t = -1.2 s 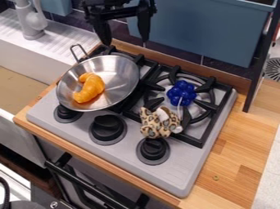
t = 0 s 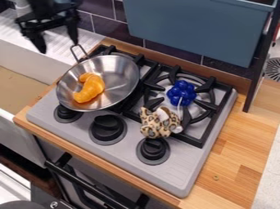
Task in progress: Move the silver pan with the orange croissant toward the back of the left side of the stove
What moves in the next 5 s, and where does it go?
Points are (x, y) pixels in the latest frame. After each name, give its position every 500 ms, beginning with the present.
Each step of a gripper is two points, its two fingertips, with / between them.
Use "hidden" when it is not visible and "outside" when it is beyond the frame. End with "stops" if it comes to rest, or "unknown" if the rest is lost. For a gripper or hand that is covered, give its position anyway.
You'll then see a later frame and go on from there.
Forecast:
silver pan: (98, 82) (98, 82) (98, 82) (98, 82) (98, 82) (98, 84) (99, 86) (104, 72) (107, 68) (107, 71) (107, 72)
orange croissant: (90, 88) (90, 88) (90, 88) (90, 88) (90, 88) (90, 90) (90, 93) (95, 80) (98, 76) (98, 79) (98, 80)
black robot gripper: (44, 53)/(76, 44) (34, 62)/(65, 52) (45, 66)/(76, 55) (51, 67)/(80, 56) (54, 69)/(81, 59) (62, 69)/(79, 63) (71, 67)/(77, 65) (67, 62)/(73, 60) (67, 64)/(72, 61) (66, 63)/(76, 57) (62, 54)/(82, 40)

